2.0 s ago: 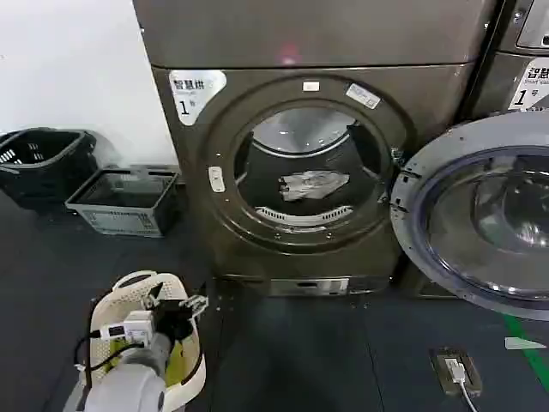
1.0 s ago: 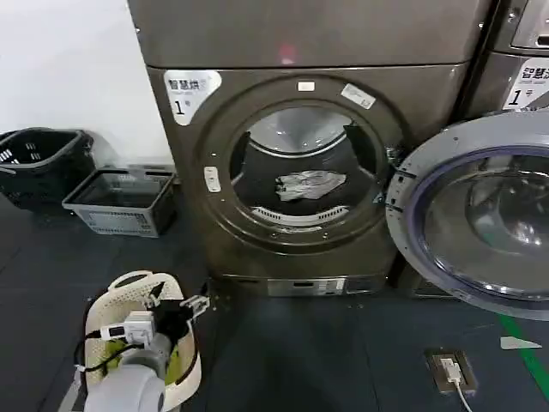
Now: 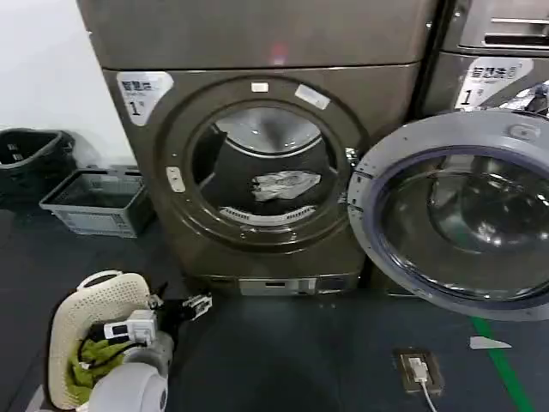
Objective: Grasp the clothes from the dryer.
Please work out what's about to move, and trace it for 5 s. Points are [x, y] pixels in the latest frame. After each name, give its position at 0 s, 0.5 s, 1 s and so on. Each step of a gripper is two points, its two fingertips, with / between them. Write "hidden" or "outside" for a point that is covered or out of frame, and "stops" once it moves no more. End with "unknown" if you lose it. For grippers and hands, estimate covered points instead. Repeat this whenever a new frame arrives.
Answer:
grey garment: [285, 185] [275, 185] [263, 185] [260, 185] [256, 185] [255, 191] [255, 197] [255, 205] [256, 214] [251, 222] [249, 234]

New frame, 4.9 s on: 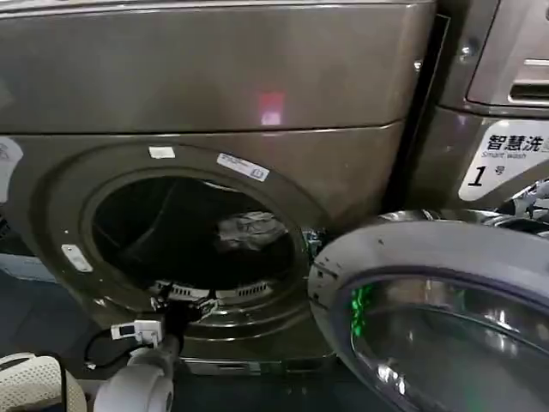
grey garment: [250, 231] [243, 245] [237, 257] stops
left gripper: [172, 284]/[214, 286] [172, 284]/[214, 286] [176, 278]/[215, 282] [189, 257]/[223, 261] [200, 240]/[231, 244] [206, 240]/[238, 243] [212, 240]/[244, 242] [218, 242]/[248, 245] [221, 249]/[249, 252] [230, 255]/[246, 256] [229, 253]/[237, 254]

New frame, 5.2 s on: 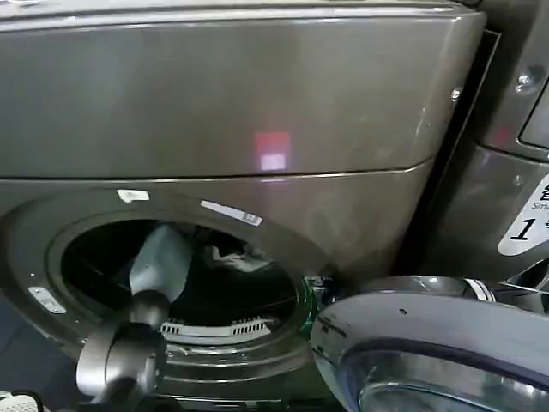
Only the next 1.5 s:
grey garment: [238, 253] [226, 227] hidden hidden
left gripper: [226, 251]/[232, 251] [214, 218]/[221, 219] [210, 203]/[217, 203] [209, 203]/[216, 203]

